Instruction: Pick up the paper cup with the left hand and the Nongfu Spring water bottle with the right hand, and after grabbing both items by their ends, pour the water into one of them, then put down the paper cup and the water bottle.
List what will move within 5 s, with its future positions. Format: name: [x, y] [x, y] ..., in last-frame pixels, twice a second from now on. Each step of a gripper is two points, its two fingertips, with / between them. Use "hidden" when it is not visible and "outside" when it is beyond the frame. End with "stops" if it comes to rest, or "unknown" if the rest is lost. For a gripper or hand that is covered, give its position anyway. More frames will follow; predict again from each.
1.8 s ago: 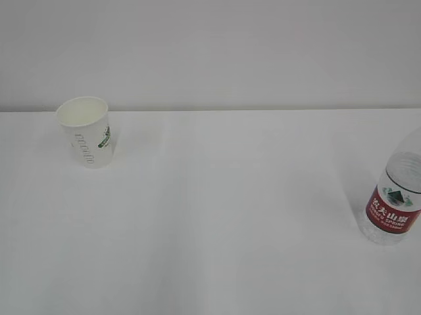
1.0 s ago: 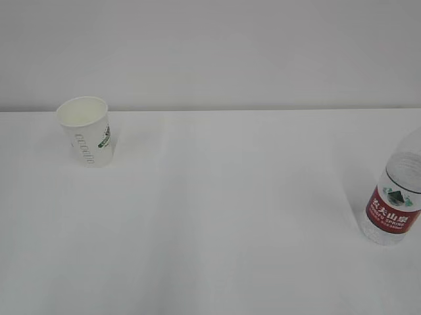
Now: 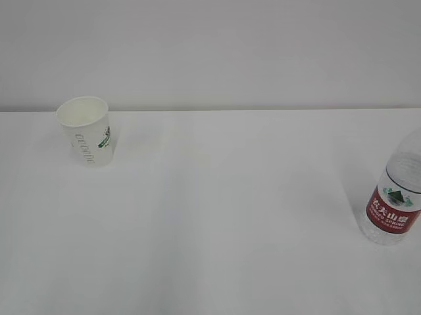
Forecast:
clear water bottle with red label: [402, 187] [402, 187] [402, 187] [402, 187] [402, 187] [402, 187] [402, 187] [402, 187] [401, 186] [399, 183] [396, 179]
robot's left gripper: outside outside outside outside outside outside outside outside/[1, 138] outside/[23, 160] [9, 165]/[46, 169] [9, 164]/[46, 167]
robot's right gripper: outside outside outside outside outside outside outside outside [414, 149]/outside [403, 164]/outside [397, 175]/outside

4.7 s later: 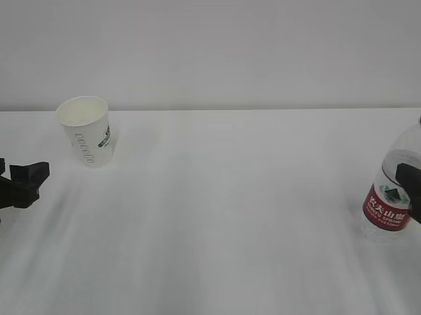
clear water bottle with red label: [399, 182] [394, 177] [389, 172] [387, 170] [386, 169] [386, 169] [385, 168] stops
robot's left gripper: [9, 164]/[46, 167] [9, 163]/[46, 166] [9, 163]/[46, 166] [9, 163]/[46, 166] [10, 163]/[46, 167] [13, 199]/[49, 205] [10, 235]/[46, 240] [14, 234]/[49, 241] [20, 235]/[54, 243] stops
robot's right gripper: [400, 174]/outside [386, 184]/outside [377, 190]/[414, 182] [373, 192]/[409, 186] [373, 192]/[409, 186] [372, 190]/[408, 184] [372, 186]/[409, 180] [363, 190]/[405, 182] [359, 208]/[401, 202] [350, 188]/[391, 181] [352, 178]/[385, 173]

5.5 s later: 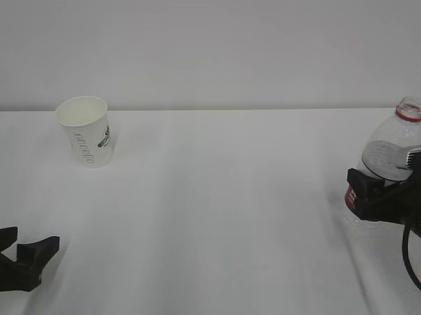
clear water bottle with red label: [383, 165] [380, 166] [376, 166] [384, 150] [393, 138] [397, 135] stops
robot's left gripper: [20, 235]/[54, 243] [20, 235]/[54, 243] [20, 235]/[54, 243] [30, 227]/[63, 236] [38, 205]/[72, 213] [46, 168]/[84, 176] [56, 155]/[93, 162] [35, 155]/[65, 160] [54, 158]/[79, 166] [55, 141]/[79, 146] [52, 152]/[82, 159]
robot's right gripper: [352, 178]/[385, 173] [352, 178]/[382, 173] [345, 180]/[374, 174] [351, 163]/[381, 155] [361, 154]/[393, 144] [366, 150]/[398, 141] stops

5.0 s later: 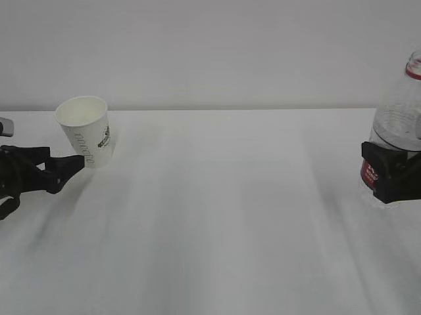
white paper cup: [86, 131] [86, 131] [87, 130] [88, 129] [89, 128] [88, 131] [86, 135] [77, 142] [66, 151] [65, 165] [77, 179]
robot's left gripper: [52, 152]/[81, 160] [61, 153]/[89, 164] [65, 151]/[93, 160] [83, 140]/[110, 150] [87, 132]/[114, 140] [92, 131]/[113, 138] [88, 141]/[109, 148] [79, 148]/[101, 156] [69, 157]/[92, 167] [68, 170]/[90, 183] [82, 182]/[101, 200]

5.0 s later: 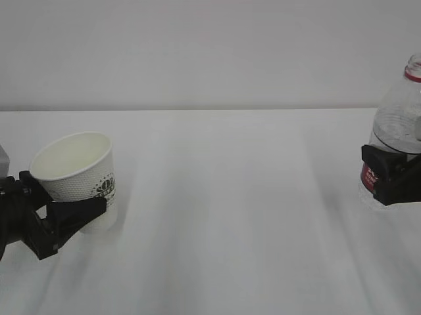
white paper cup: [78, 180] [110, 198] [130, 208] [165, 203] [208, 195] [239, 224] [239, 226] [239, 224] [240, 224] [242, 231] [243, 230]
clear water bottle with red label: [395, 136] [395, 136] [395, 136] [392, 137] [390, 137] [390, 137] [385, 137] [373, 128] [346, 121] [329, 108] [310, 116]
robot's left gripper: [83, 183]/[102, 201] [117, 200]/[132, 224] [136, 212]/[149, 241] [173, 195]/[185, 229] [208, 193]/[220, 231] [238, 223]/[250, 264] [236, 224]/[248, 265] [237, 223]/[249, 264] [238, 222]/[249, 264] [239, 228]/[250, 272] [243, 228]/[252, 273]
robot's right gripper: [366, 154]/[398, 142] [366, 154]/[398, 142] [366, 154]/[398, 142] [363, 155]/[394, 143] [361, 156]/[393, 143] [361, 156]/[392, 143] [355, 158]/[385, 143] [341, 151]/[369, 132] [315, 147]/[340, 124] [300, 138]/[322, 110] [284, 149]/[303, 118]

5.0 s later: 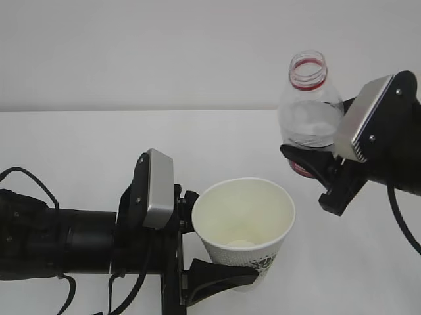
white paper cup: [243, 230] [244, 233] [243, 231] [240, 222] [226, 209] [225, 212] [226, 213] [228, 220] [229, 224] [228, 219] [225, 209]
clear water bottle with red label: [310, 116] [268, 118] [262, 111] [266, 100] [268, 96] [269, 96] [268, 90] [271, 85] [273, 80] [274, 73] [274, 69]
robot's left gripper: [243, 228]/[252, 273] [243, 231]/[252, 276] [243, 230]/[252, 277] [240, 219]/[251, 263] [227, 206]/[238, 245] [226, 210]/[236, 250] [226, 211]/[236, 252] [229, 223]/[237, 266] [231, 222]/[238, 266] [231, 217]/[239, 261] [226, 206]/[236, 246]
robot's right gripper: [284, 149]/[303, 118] [250, 151]/[265, 120] [246, 140]/[260, 107] [253, 127]/[267, 93] [256, 118]/[270, 83] [257, 113]/[270, 77] [255, 102]/[267, 64] [259, 96]/[271, 58] [265, 88]/[277, 50] [264, 80]/[277, 41] [263, 73]/[278, 33]

